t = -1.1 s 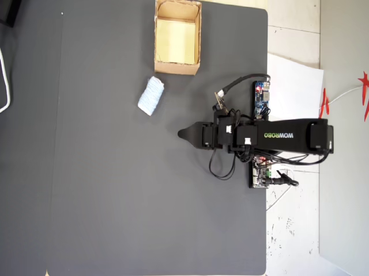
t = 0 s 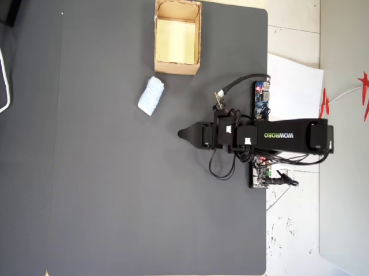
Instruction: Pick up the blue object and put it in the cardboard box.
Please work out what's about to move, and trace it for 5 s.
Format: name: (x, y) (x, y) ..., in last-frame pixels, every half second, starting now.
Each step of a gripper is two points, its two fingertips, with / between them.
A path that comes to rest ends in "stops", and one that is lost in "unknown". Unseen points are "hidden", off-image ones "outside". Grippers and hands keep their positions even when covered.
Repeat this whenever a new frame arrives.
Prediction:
light blue spool of string: (151, 96) (151, 96) (151, 96) (151, 96) (151, 96) (151, 96) (151, 96) (151, 96) (152, 94) (152, 81) (181, 38)
gripper: (183, 134)/(191, 135) (183, 134)/(191, 135) (182, 134)/(191, 135) (182, 124)/(189, 130) (173, 119)/(180, 127) (154, 108)/(166, 117) (148, 92)/(160, 103) (148, 95)/(155, 100) (145, 93)/(152, 97) (149, 80)/(153, 84) (181, 34)/(183, 43)

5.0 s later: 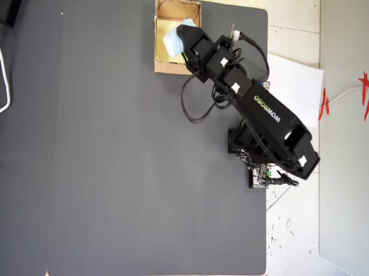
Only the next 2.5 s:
gripper: (181, 34)/(183, 43) (180, 30)/(183, 47) (168, 86)/(173, 94) (178, 129)/(185, 132) (183, 134)/(191, 136) (183, 132)/(191, 135)

